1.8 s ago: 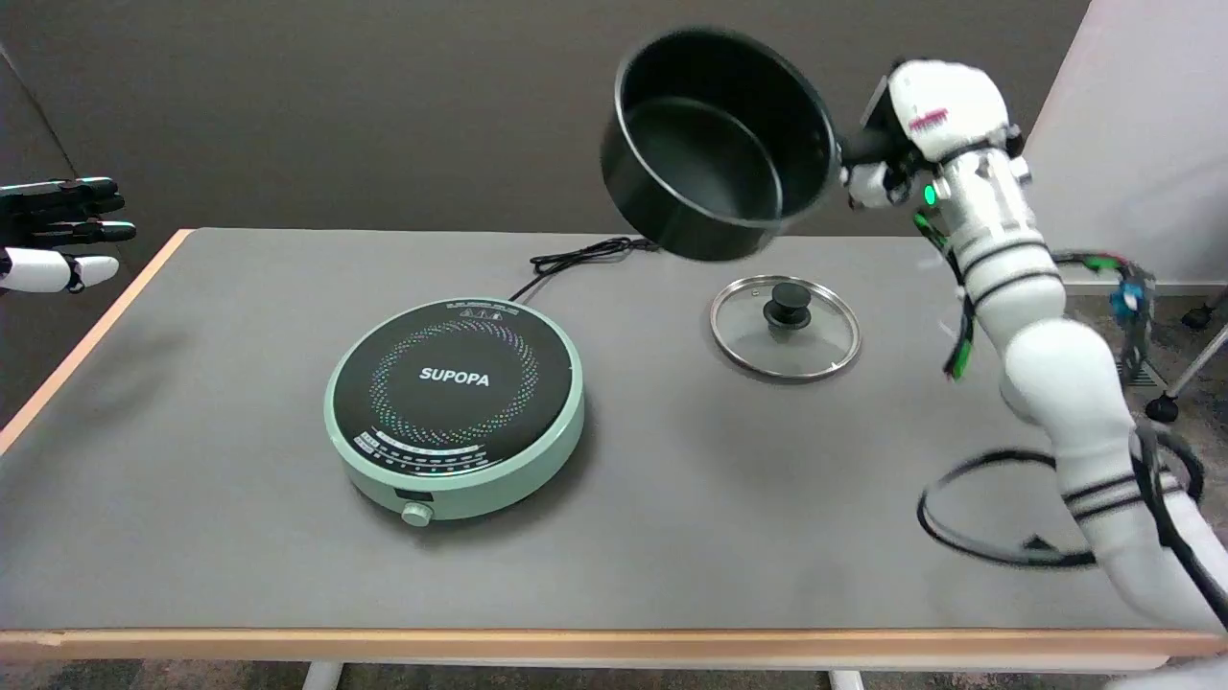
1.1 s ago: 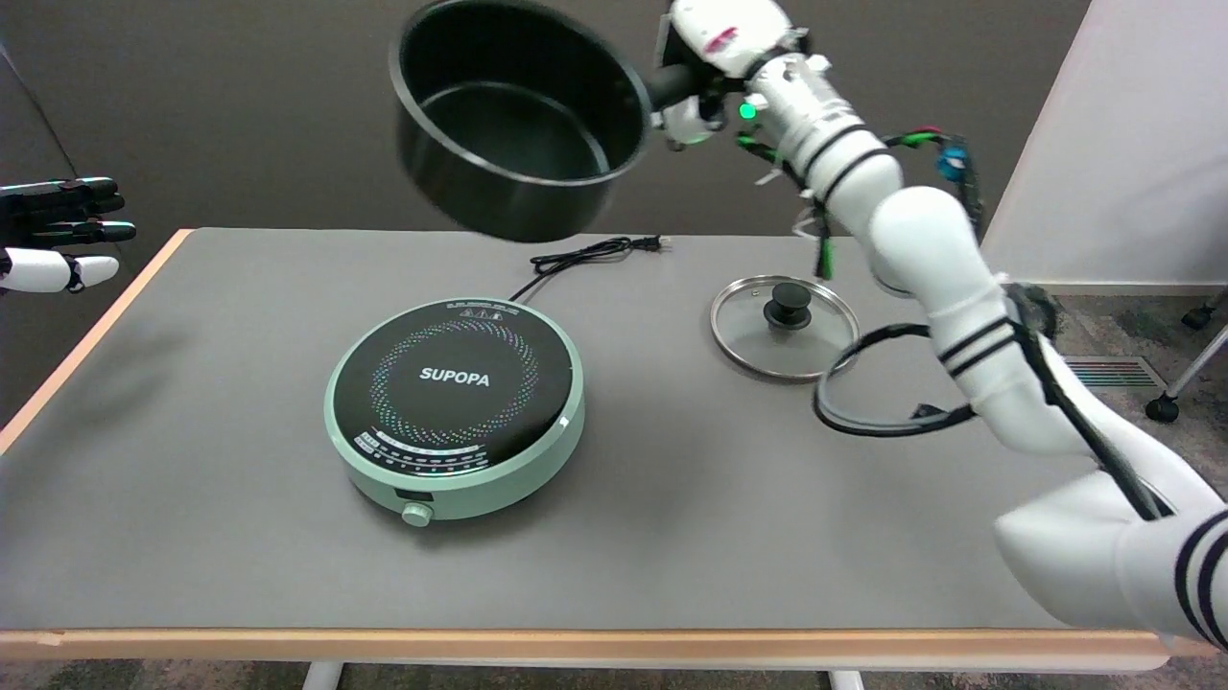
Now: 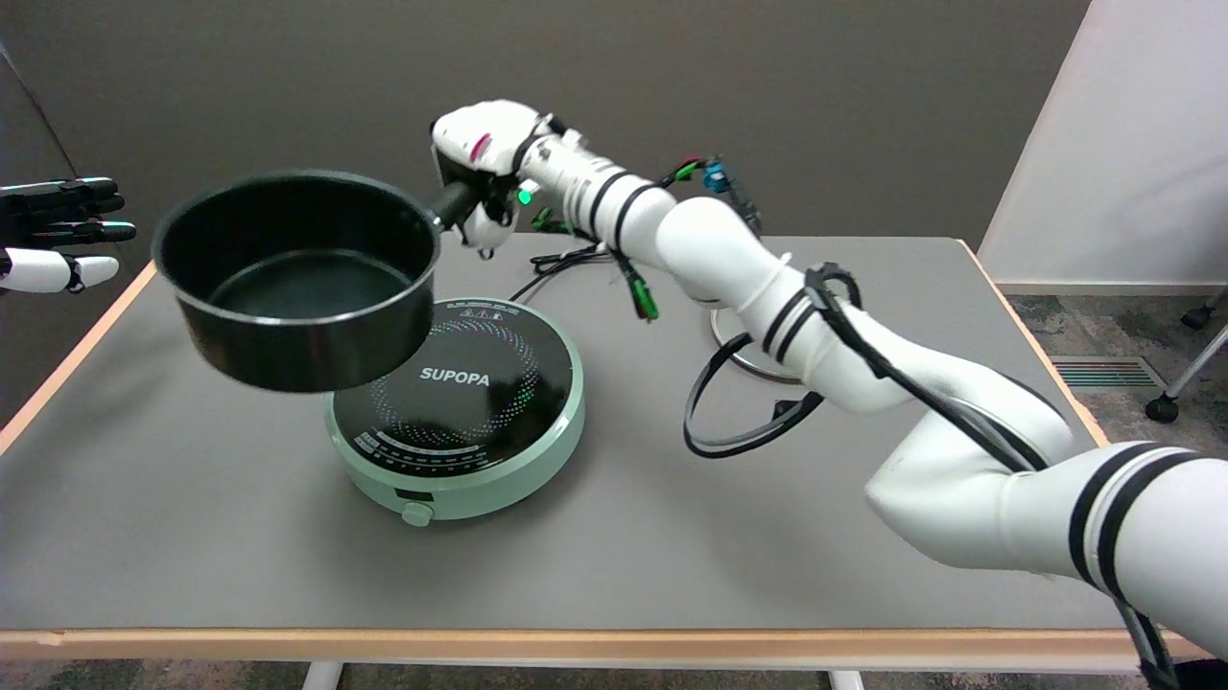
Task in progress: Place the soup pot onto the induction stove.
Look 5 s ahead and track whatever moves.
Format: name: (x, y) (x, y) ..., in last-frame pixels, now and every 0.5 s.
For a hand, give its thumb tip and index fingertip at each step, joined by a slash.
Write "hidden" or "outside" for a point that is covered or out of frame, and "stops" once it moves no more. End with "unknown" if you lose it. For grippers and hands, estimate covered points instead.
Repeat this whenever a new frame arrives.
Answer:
black soup pot with handle: (305, 280) (290, 330) (333, 326) (363, 301) (362, 284) (318, 288) (335, 276) (368, 259) (385, 261) (379, 292) (380, 321)
right robot hand: (462, 228)/(468, 207) (445, 268)/(453, 251) (480, 267)/(483, 251) (510, 258)/(513, 241) (517, 253)/(521, 236) (489, 259)/(495, 242) (503, 263)/(512, 246) (527, 265)/(540, 249) (540, 274)/(555, 259) (537, 293)/(552, 278) (540, 311)/(554, 296)

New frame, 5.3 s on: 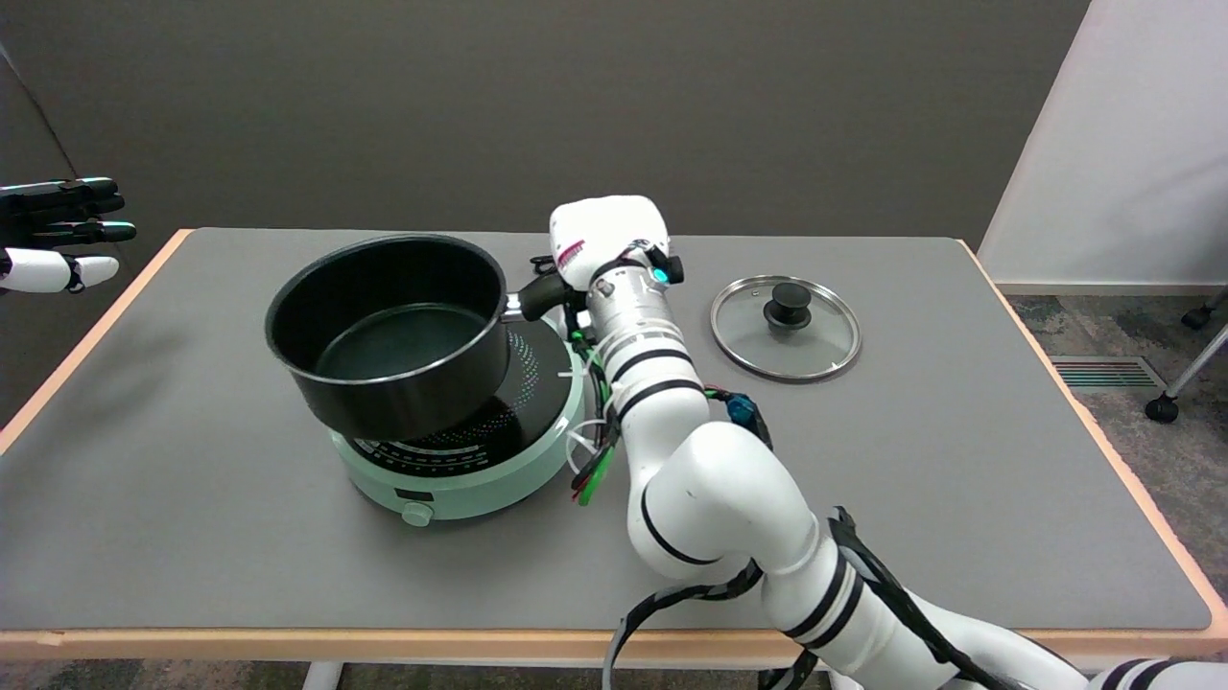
black soup pot with handle: (397, 335) (426, 324) (434, 328) (437, 336) (441, 344) (442, 348) (440, 351) (437, 352) (437, 346) (442, 339) (447, 336)
right robot hand: (553, 320)/(568, 303) (577, 322)/(589, 304) (581, 331)/(593, 312) (581, 340)/(593, 321) (583, 347)/(595, 327) (583, 351)/(596, 332) (582, 354)/(594, 337) (580, 357)/(592, 339) (578, 357)/(592, 338) (579, 354)/(593, 332) (574, 360)/(588, 315)

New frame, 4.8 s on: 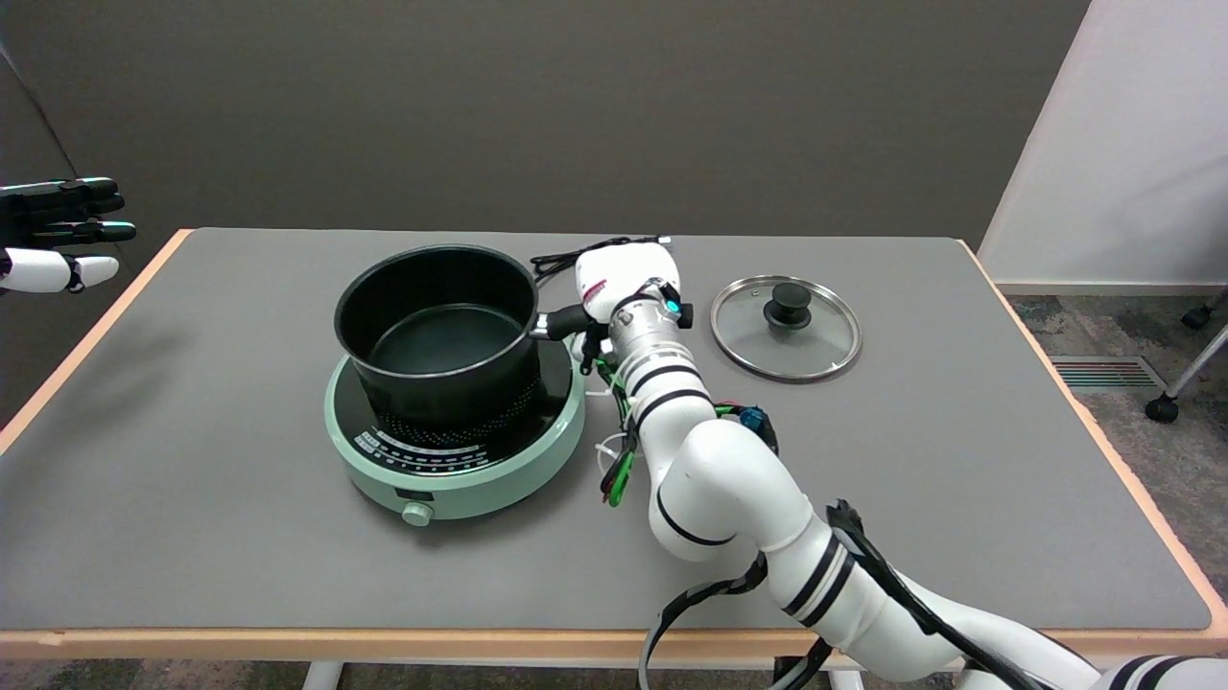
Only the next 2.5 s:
right robot hand: (578, 353)/(593, 328) (568, 372)/(579, 297) (570, 383)/(572, 263) (594, 377)/(572, 205) (612, 352)/(581, 137) (618, 318)/(595, 86)

